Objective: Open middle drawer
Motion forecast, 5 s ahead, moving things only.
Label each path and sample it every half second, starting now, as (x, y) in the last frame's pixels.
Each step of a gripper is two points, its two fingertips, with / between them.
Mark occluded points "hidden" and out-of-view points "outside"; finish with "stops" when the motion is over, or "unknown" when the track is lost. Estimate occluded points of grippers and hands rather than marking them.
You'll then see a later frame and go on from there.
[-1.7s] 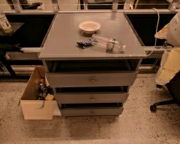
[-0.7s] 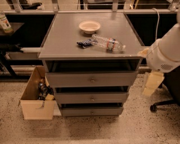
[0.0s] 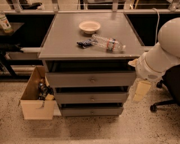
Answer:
robot gripper: (129, 63)/(135, 102) (122, 75)/(128, 111) (118, 81)/(125, 115) (115, 83)/(123, 116) (110, 88)/(117, 119) (106, 90)/(112, 120) (105, 92)/(110, 121) (104, 93)/(108, 121) (103, 93)/(108, 120) (103, 93)/(107, 119) (103, 92)/(107, 118)

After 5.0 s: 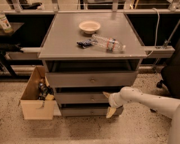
gray middle drawer: (92, 96) (92, 96) (92, 96) (92, 96) (92, 97) (92, 98) stops
robot gripper: (103, 92)/(107, 118) (103, 91)/(107, 116) (103, 91)/(106, 112) (102, 91)/(103, 108) (101, 93)/(102, 104) (100, 96)/(101, 103) (100, 97)/(101, 103) (100, 99)/(101, 105) (100, 99)/(102, 109) (100, 93)/(106, 117) (99, 95)/(106, 119)

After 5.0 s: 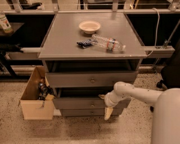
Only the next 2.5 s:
gray middle drawer: (92, 99) (92, 100) (92, 100) (92, 104) (92, 107) (92, 107)
robot gripper: (99, 95)/(106, 119) (98, 97)/(103, 117) (98, 98)/(101, 114) (97, 106)/(100, 117) (96, 114)/(98, 119) (96, 114)/(98, 119)

